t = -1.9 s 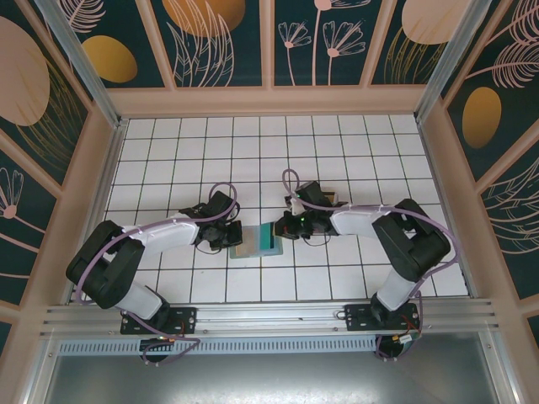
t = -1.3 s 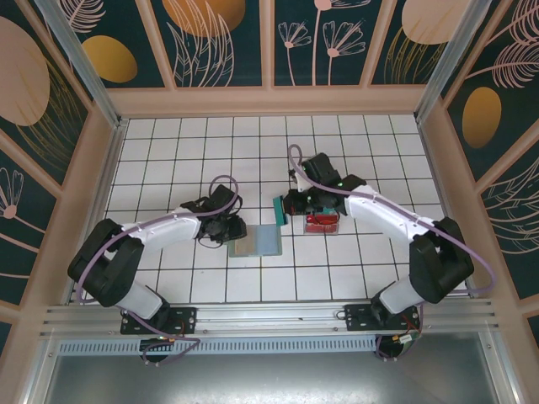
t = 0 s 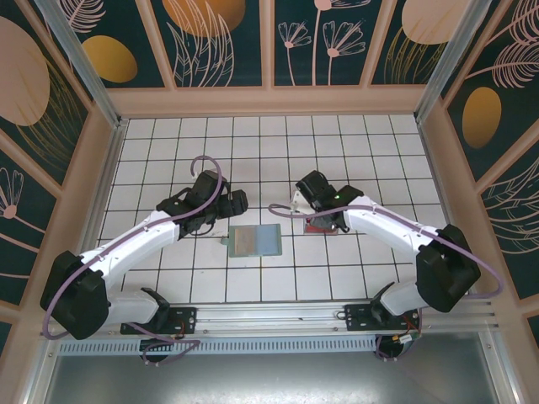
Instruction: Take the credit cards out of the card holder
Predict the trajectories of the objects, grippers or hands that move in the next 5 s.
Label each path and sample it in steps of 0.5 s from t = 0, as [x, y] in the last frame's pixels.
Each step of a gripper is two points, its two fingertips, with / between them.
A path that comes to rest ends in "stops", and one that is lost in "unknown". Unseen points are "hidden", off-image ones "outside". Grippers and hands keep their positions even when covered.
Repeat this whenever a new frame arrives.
robot's left gripper: [212, 206]/[240, 200] [210, 208]/[239, 201] [210, 208]/[238, 202] [212, 210]/[240, 204] [223, 225]/[238, 221] [230, 236]/[245, 232] [235, 241]/[249, 237] [247, 240]/[260, 237] [254, 237]/[264, 236] [261, 230]/[269, 229] [240, 232]/[242, 232]
robot's right gripper: [323, 209]/[324, 209] [321, 212]/[321, 212] [326, 204]/[328, 197] [307, 193]/[316, 187] [278, 221]/[287, 219] [277, 242]/[286, 242] [277, 244]/[284, 244] [277, 244]/[284, 244] [277, 244]/[284, 244] [277, 242]/[284, 243] [273, 232]/[280, 233]

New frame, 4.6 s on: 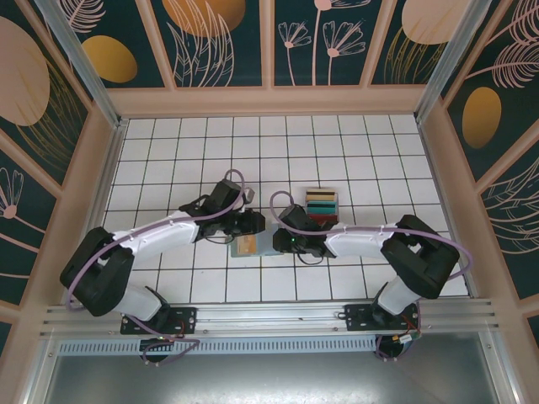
orange credit card: [247, 241] [247, 241] [247, 241] [247, 241] [247, 241] [249, 240] [251, 240] [254, 239] [257, 239] [269, 232] [284, 221]
robot's left gripper: [258, 227]/[265, 226] [238, 235]/[239, 235] [237, 240]/[238, 240] [236, 241]/[237, 241] [239, 243]/[239, 243] [239, 243]/[239, 243] [239, 243]/[240, 243] [239, 243]/[239, 243] [239, 243]/[239, 243] [239, 243]/[239, 243] [234, 234]/[248, 231]
robot's right gripper: [277, 241]/[285, 242] [271, 229]/[278, 229] [259, 223]/[263, 223] [254, 236]/[258, 236] [254, 238]/[258, 239] [256, 240]/[259, 240] [258, 241]/[258, 241] [264, 241]/[264, 241] [262, 240]/[262, 240] [277, 235]/[277, 235] [293, 198]/[293, 198]

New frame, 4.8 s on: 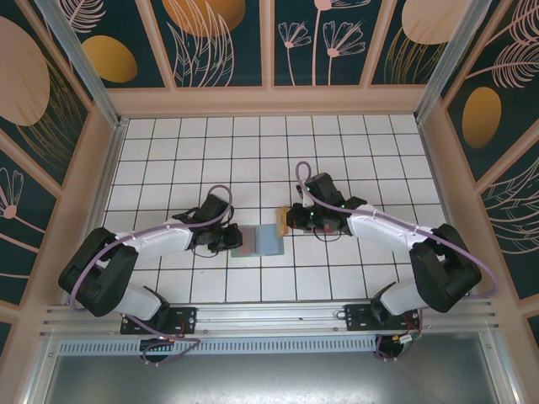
orange credit card: [284, 221] hidden hidden hidden hidden hidden hidden hidden hidden [320, 193] [320, 193]
robot's left gripper: [238, 243]/[241, 242] [228, 224]/[253, 218] [224, 218]/[249, 213] [223, 218]/[248, 213] [221, 222]/[246, 217] [221, 221]/[246, 216] [221, 221]/[246, 216] [221, 222]/[246, 216] [221, 221]/[246, 216] [220, 226]/[243, 220] [228, 232]/[244, 227]
robot's right gripper: [287, 221]/[288, 221] [308, 184]/[308, 184] [323, 197]/[323, 197] [324, 200]/[324, 200] [321, 199]/[322, 197] [325, 187]/[328, 181] [316, 199]/[321, 189] [320, 195]/[326, 186] [325, 182]/[331, 174] [288, 194]/[295, 191] [278, 233]/[286, 232]

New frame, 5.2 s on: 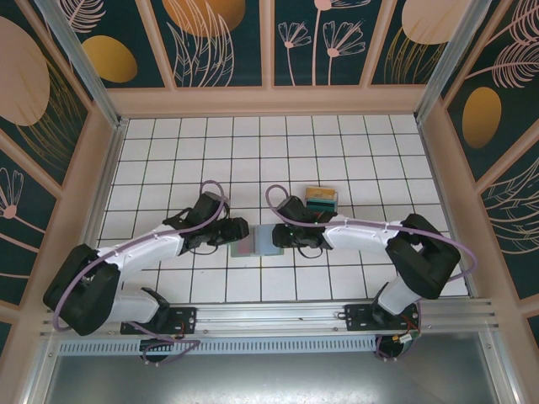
robot's left gripper: [232, 234]/[246, 230] [236, 242]/[250, 239] [232, 239]/[247, 236] [235, 241]/[248, 238] [241, 241]/[255, 239] [255, 239]/[268, 238] [256, 230]/[269, 229] [234, 235]/[248, 233] [232, 240]/[246, 238] [241, 241]/[254, 238] [243, 240]/[262, 236]

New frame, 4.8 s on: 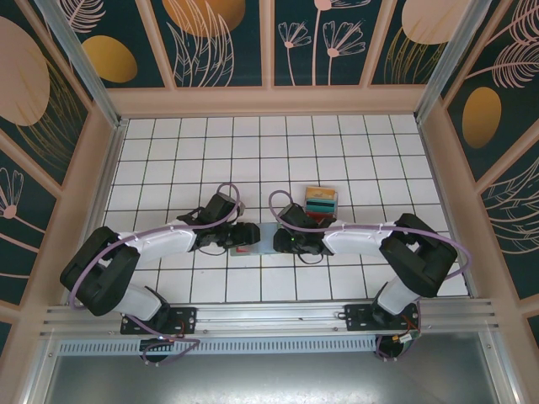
robot's left gripper: [244, 240]/[258, 237] [245, 237]/[262, 234] [260, 234]/[270, 232] [241, 228]/[248, 227] [234, 239]/[237, 239] stops
robot's right gripper: [278, 243]/[286, 244] [277, 243]/[286, 244] [282, 239]/[291, 240] [274, 228]/[283, 229] [259, 230]/[263, 230] [254, 236]/[258, 236] [254, 239]/[257, 239] [255, 239]/[256, 240] [261, 240]/[261, 240] stops

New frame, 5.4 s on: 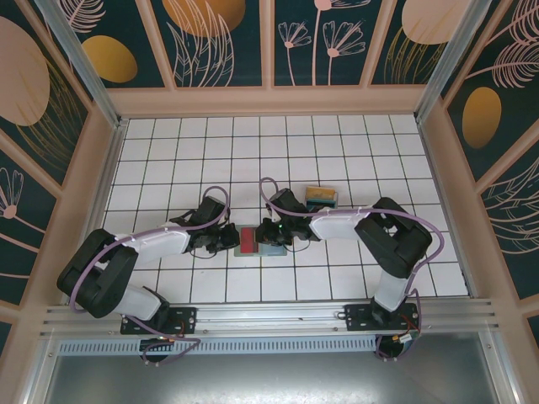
red credit card: [249, 240] [248, 240] [248, 240] [248, 240] [251, 240] [254, 239] [252, 239] [254, 239] [262, 239] [273, 237] [280, 236]
robot's right gripper: [257, 239]/[260, 240] [256, 241]/[258, 241] [256, 241]/[257, 241] [256, 241]/[259, 242] [258, 242]/[259, 242] [265, 238]/[265, 238] [259, 238]/[263, 240] [261, 239]/[261, 240] [271, 238]/[271, 238] [280, 238]/[280, 238] [289, 227]/[289, 227]

